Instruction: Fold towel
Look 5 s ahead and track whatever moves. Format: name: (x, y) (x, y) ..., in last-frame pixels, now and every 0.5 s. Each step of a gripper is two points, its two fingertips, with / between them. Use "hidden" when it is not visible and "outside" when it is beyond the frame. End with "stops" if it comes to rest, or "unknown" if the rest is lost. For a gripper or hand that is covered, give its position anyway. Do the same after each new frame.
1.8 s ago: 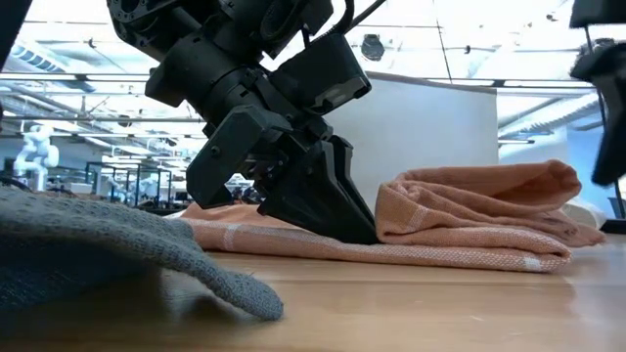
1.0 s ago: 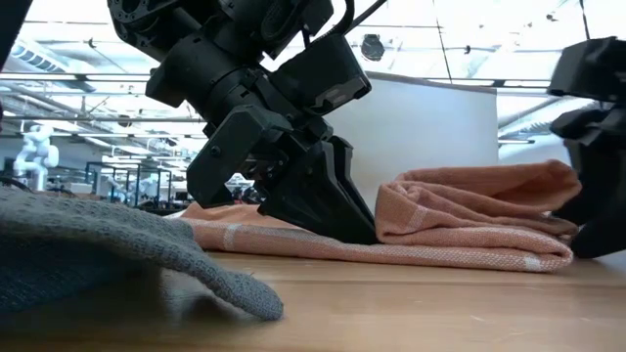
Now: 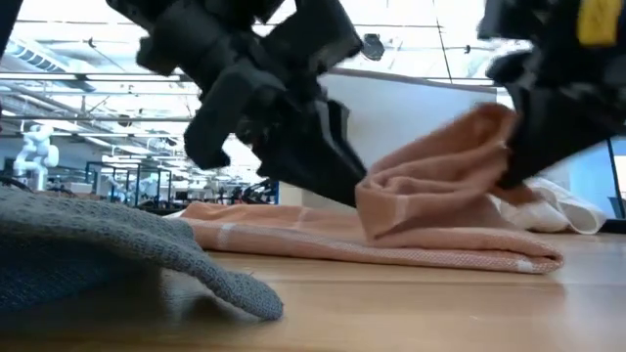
pink towel: (386, 214) (376, 223) (372, 224) (368, 228) (366, 232) (366, 232) (366, 232) (402, 234) (422, 235) stops
robot's left gripper: (375, 201)/(370, 208) (270, 219)/(259, 228) (262, 222)/(251, 231) (264, 222)/(253, 231) (269, 221)/(257, 229) (270, 219)/(258, 227) (302, 154)/(288, 158) (217, 160)/(199, 161) (186, 149)/(158, 151) (205, 213)/(168, 232) (199, 237)/(169, 249)
robot's right gripper: (500, 184)/(499, 183) (416, 176)/(413, 173) (431, 183)/(419, 170) (434, 147)/(425, 135) (404, 183)/(398, 173) (399, 210)/(393, 200) (411, 220)/(397, 215) (509, 258)/(483, 251) (569, 241)/(534, 235) (560, 236)/(526, 232) (558, 234)/(524, 230)

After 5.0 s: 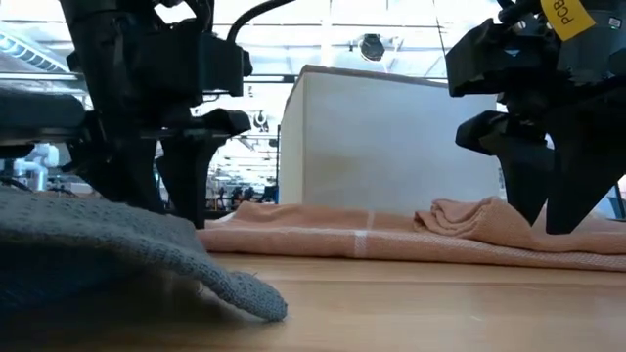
pink towel: (426, 235) (429, 233) (438, 225) (442, 216) (446, 207) (448, 202) (432, 194) (427, 190) (428, 196) (428, 198) (430, 194)
robot's left gripper: (199, 237)/(169, 249) (211, 223)/(209, 224) (289, 143)/(289, 144) (370, 56)/(369, 57) (373, 61)/(372, 62) (377, 58)/(377, 59) (402, 46)/(402, 47) (414, 43)/(414, 43) (417, 64)/(416, 65) (419, 77)/(418, 79) (426, 63)/(426, 65)
robot's right gripper: (558, 234)/(524, 230) (546, 228)/(514, 226) (525, 241)/(496, 238) (483, 249)/(457, 245) (508, 191)/(479, 190) (593, 229)/(559, 221) (505, 238)/(483, 232) (490, 227)/(472, 219) (466, 174)/(452, 164) (449, 160)/(421, 144) (407, 158)/(399, 153)

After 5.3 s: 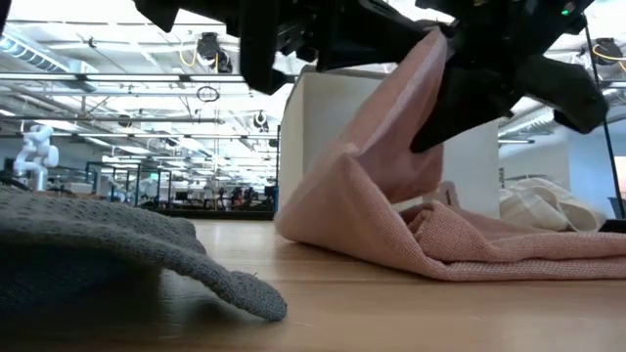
pink towel: (431, 191) (462, 191) (475, 196) (490, 200) (509, 207) (528, 233) (528, 233) (528, 241) stops
robot's left gripper: (439, 35)/(438, 36) (444, 36)/(444, 37) (479, 89)/(479, 90) (497, 68)/(497, 70) (563, 41)/(575, 45) (543, 89)/(562, 99) (520, 154)/(530, 172) (488, 215)/(489, 237) (492, 205)/(492, 226) (481, 217)/(479, 238) (480, 218)/(479, 238)
robot's right gripper: (414, 148)/(413, 147) (461, 155)/(460, 154) (496, 184)/(495, 183) (521, 208)/(503, 199) (539, 211)/(511, 198) (581, 208)/(553, 194) (560, 156)/(525, 150) (607, 238)/(560, 227) (580, 188)/(549, 180) (560, 236)/(541, 223) (563, 170)/(534, 163)

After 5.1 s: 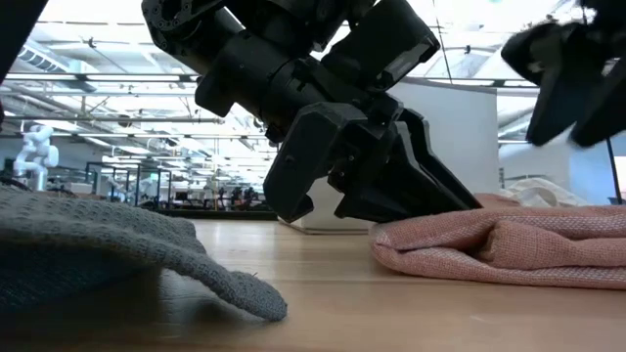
pink towel: (526, 243) (520, 233) (514, 223) (509, 213) (475, 126) (461, 75) (465, 77) (455, 75) (422, 27) (390, 30) (373, 77)
robot's left gripper: (480, 218)/(479, 238) (480, 217)/(478, 237) (484, 217)/(481, 236) (467, 64)/(466, 64) (338, 52)/(319, 58) (364, 8)/(361, 8) outside outside outside outside (337, 41)/(337, 42)
robot's right gripper: (576, 148)/(535, 146) outside/(571, 239) (598, 318)/(557, 289) (570, 223)/(565, 221) (514, 14)/(510, 15) outside outside outside outside outside (385, 38)/(385, 37)

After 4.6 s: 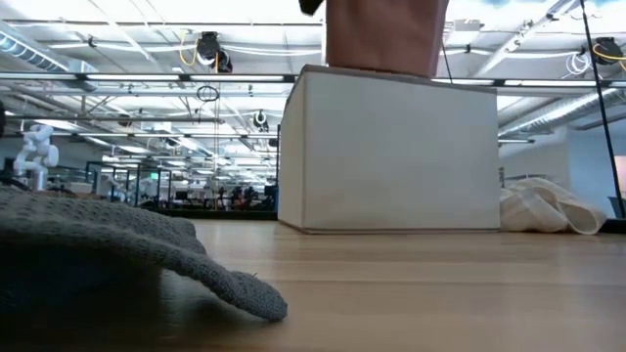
pink towel: (384, 34) (371, 88) hidden hidden hidden hidden hidden hidden hidden hidden hidden
robot's left gripper: outside (333, 53)/(334, 54) (321, 87)/(321, 88) (328, 113)/(326, 114) (335, 101)/(333, 103) (323, 72)/(315, 71) (295, 50)/(282, 44) (261, 42)/(242, 31) (210, 42)/(186, 26) (222, 35)/(199, 18) (225, 4)/outside
robot's right gripper: outside (381, 54)/(380, 53) (367, 96)/(367, 96) (384, 101)/(376, 106) (383, 97)/(376, 102) (379, 95)/(373, 101) (362, 76)/(355, 85) (359, 148)/(352, 158) (371, 99)/(360, 111) outside/(389, 7) (355, 102)/(346, 114)

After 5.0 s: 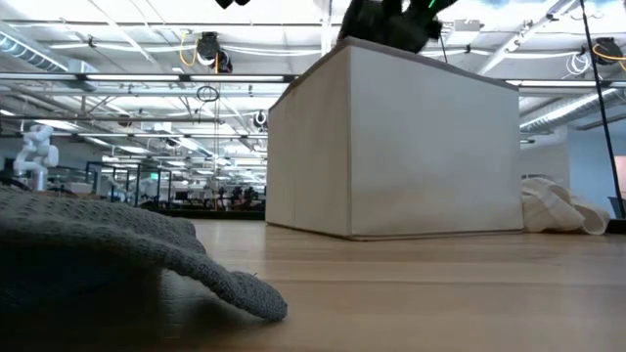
white fabric box: (393, 147) (396, 146) (396, 146) (395, 146) (395, 146) (390, 146) (365, 150) (343, 155) (336, 156) stops
robot's left gripper: (225, 4)/outside outside outside (208, 28)/(179, 8) (143, 146)/(104, 130) (139, 161)/(90, 146) (169, 166)/(127, 156) (178, 161)/(137, 152) (171, 160)/(127, 150) (125, 206)/(76, 201) (143, 232)/(104, 229)
robot's right gripper: (355, 102)/(346, 114) (372, 222)/(365, 232) (351, 133)/(345, 141) outside outside (448, 78)/(422, 96) (335, 97)/(321, 103) (294, 106)/(286, 107) (292, 35)/(283, 36) (391, 31)/(360, 52) (384, 103)/(336, 133)

